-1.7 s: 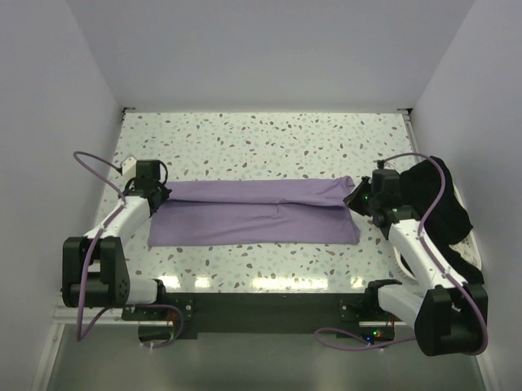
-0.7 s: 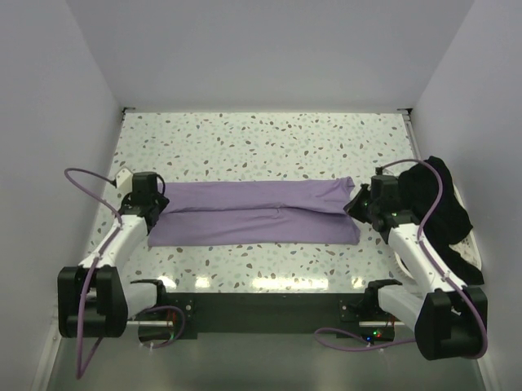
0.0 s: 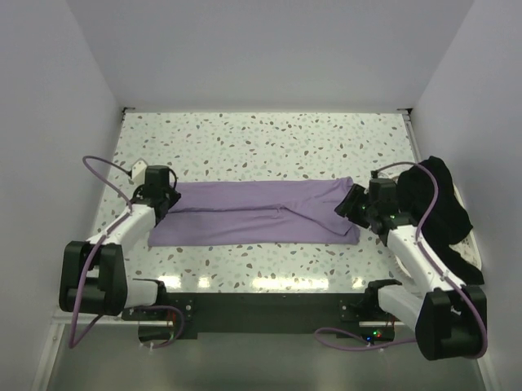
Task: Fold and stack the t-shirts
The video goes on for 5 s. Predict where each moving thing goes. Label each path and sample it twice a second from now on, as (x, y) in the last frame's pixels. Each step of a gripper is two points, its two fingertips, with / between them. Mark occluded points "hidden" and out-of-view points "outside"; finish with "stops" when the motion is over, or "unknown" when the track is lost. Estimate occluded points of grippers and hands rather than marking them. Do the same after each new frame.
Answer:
robot's right gripper: (335, 209)/(347, 215) (308, 192)/(320, 194) (301, 192)/(310, 194) (304, 194)/(304, 194) (306, 192)/(306, 192) (305, 192)/(308, 192) (305, 198)/(305, 198) (299, 213)/(300, 213) (295, 221)/(295, 221) (291, 223)/(291, 223) (286, 222)/(289, 223)

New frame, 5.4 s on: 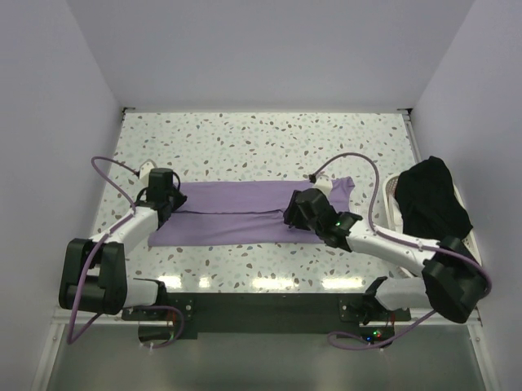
robot's right gripper: (285, 214)/(298, 216) (323, 202)/(340, 207) (320, 207)/(337, 211) (319, 212)/(335, 215) (321, 215)/(335, 218) (332, 214)/(346, 218) (339, 216)/(342, 216) (338, 221)/(345, 223) (339, 219)/(339, 219) (342, 224)/(342, 224) (336, 234)/(341, 236)

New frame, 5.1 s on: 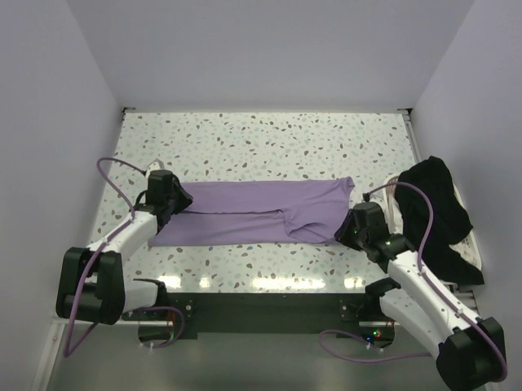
purple t-shirt: (256, 212) (256, 212) (256, 212) (257, 212) (257, 213) (257, 213) (257, 213) (257, 213) (256, 210) (255, 206) (269, 211)
robot's left gripper: (187, 200)/(191, 197) (188, 203)/(193, 200) (189, 203)/(193, 200) (189, 202)/(193, 199) (189, 202)/(193, 199) (188, 203)/(193, 200) (190, 198)/(200, 192) (206, 212)/(212, 210) (208, 230)/(213, 229) (231, 235)/(236, 235) (279, 242)/(283, 243)
robot's right gripper: (336, 234)/(342, 237) (324, 216)/(335, 220) (311, 222)/(322, 224) (308, 236)/(319, 238) (309, 228)/(320, 230) (306, 236)/(315, 238) (312, 215)/(321, 217) (314, 217)/(322, 220) (313, 208)/(321, 211) (312, 183)/(321, 185) (302, 156)/(311, 156)

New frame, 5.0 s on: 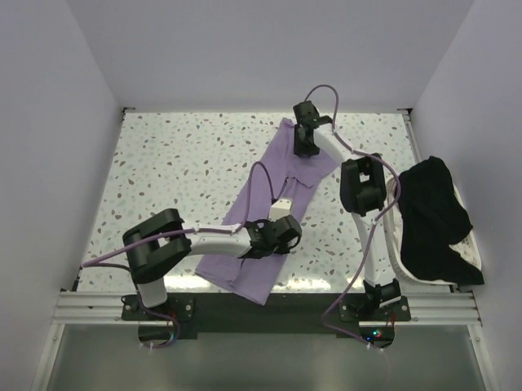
purple t-shirt: (270, 212) (276, 209) (276, 209) (281, 205) (286, 201) (286, 201) (286, 201) (286, 201) (286, 201) (286, 196) (286, 189)
robot's left gripper: (282, 242)/(286, 243) (287, 230)/(296, 232) (263, 250)/(267, 252) (280, 256)/(283, 258) (291, 254)/(297, 256) (269, 242)/(277, 245) (244, 265)/(254, 268) (246, 279)/(255, 280) (254, 281)/(257, 281) (250, 289)/(250, 289) (264, 245)/(264, 245)
robot's right gripper: (301, 155)/(310, 155) (286, 146)/(305, 146) (290, 151)/(307, 153) (284, 156)/(300, 157) (278, 149)/(297, 149) (299, 150)/(322, 153) (314, 247)/(330, 253) (321, 273)/(334, 280) (318, 280)/(323, 283) (316, 291)/(316, 291) (308, 246)/(308, 246)

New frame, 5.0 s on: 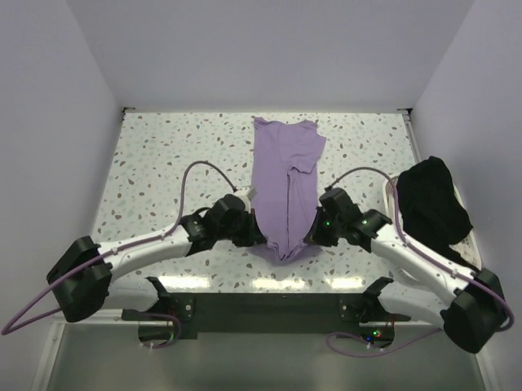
purple t-shirt: (286, 189) (285, 178) (286, 174) (286, 172) (286, 172) (286, 170) (278, 183) (270, 213) stops
robot's left gripper: (265, 241)/(265, 241) (264, 196)/(264, 196) (261, 174)/(261, 174) (256, 169)/(260, 168) (262, 160)/(267, 159) (277, 174)/(284, 173) (260, 191)/(267, 190) (243, 227)/(249, 226) (240, 213)/(247, 212) (234, 211)/(240, 210) (220, 202)/(232, 199)
robot's right gripper: (306, 241)/(306, 241) (303, 192)/(303, 192) (310, 177)/(310, 177) (313, 171)/(316, 174) (297, 165)/(309, 170) (294, 173)/(306, 176) (286, 188)/(299, 189) (277, 220)/(290, 220) (289, 216)/(301, 217) (298, 215)/(306, 216) (298, 209)/(310, 210)

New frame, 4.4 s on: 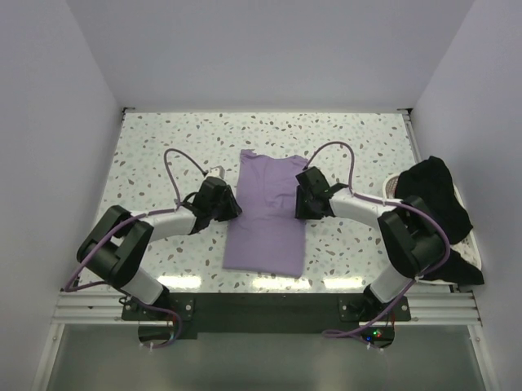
purple t-shirt: (269, 214) (269, 214) (269, 214) (269, 214) (269, 214) (269, 214) (271, 212) (272, 199) (273, 188) (271, 174) (271, 175)
robot's left gripper: (234, 211)/(240, 210) (222, 203)/(234, 200) (216, 247)/(227, 245) (221, 263)/(229, 261) (225, 267)/(231, 265) (230, 269)/(230, 269) (234, 265)/(234, 265) (248, 224)/(249, 224) (247, 165)/(247, 165) (236, 143)/(247, 137) (240, 142)/(245, 140)
robot's right gripper: (298, 216)/(306, 216) (299, 208)/(311, 209) (304, 264)/(314, 267) (298, 274)/(305, 279) (297, 274)/(302, 279) (301, 274)/(301, 274) (307, 263)/(307, 263) (307, 225)/(307, 225) (308, 167)/(308, 167) (296, 135)/(308, 141) (292, 152)/(301, 155)

